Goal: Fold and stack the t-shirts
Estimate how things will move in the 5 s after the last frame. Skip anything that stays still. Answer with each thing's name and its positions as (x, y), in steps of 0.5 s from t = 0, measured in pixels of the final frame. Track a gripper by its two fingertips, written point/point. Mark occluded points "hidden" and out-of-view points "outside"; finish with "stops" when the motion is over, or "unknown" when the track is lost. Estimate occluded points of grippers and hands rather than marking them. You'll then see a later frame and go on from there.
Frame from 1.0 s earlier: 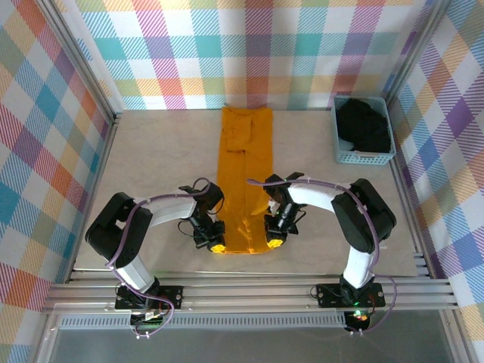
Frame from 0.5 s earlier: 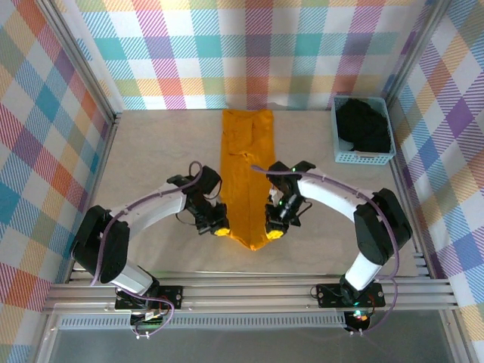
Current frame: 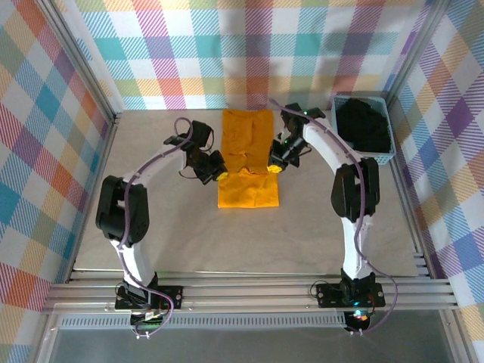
orange t-shirt: (248, 160) (248, 156) (248, 155) (249, 155) (248, 153) (248, 149) (247, 144) (249, 181) (251, 176) (251, 171) (251, 168)
robot's left gripper: (224, 175)/(224, 175) (225, 162)/(225, 162) (210, 183)/(222, 172) (222, 201)/(229, 188) (228, 195)/(231, 188) (225, 197)/(226, 196) (226, 174)/(226, 174) (225, 222)/(226, 222) (225, 187)/(225, 187) (224, 145)/(225, 145) (223, 164)/(230, 151)
robot's right gripper: (270, 170)/(270, 171) (271, 161)/(272, 161) (274, 164)/(285, 170) (270, 188)/(279, 197) (270, 191)/(279, 199) (270, 193)/(273, 196) (271, 172)/(272, 172) (273, 219)/(273, 219) (275, 180)/(275, 181) (267, 137)/(271, 141) (272, 137)/(278, 145)

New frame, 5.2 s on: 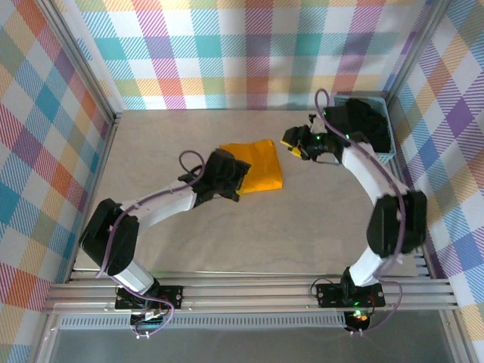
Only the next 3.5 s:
orange t-shirt: (251, 166) (251, 166) (223, 154) (185, 142) (147, 130) stops
robot's left gripper: (241, 188)/(247, 170) (263, 189)/(264, 173) (228, 170)/(228, 169) (158, 143)/(158, 142) (153, 146)/(153, 145) (163, 151)/(179, 131) (133, 196)/(159, 183) (141, 193)/(166, 185)
robot's right gripper: (281, 141)/(288, 148) (286, 162)/(293, 169) (287, 161)/(294, 168) (287, 160)/(294, 167) (285, 151)/(292, 158) (293, 134)/(310, 148) (333, 175)/(360, 184) (324, 174)/(349, 178)

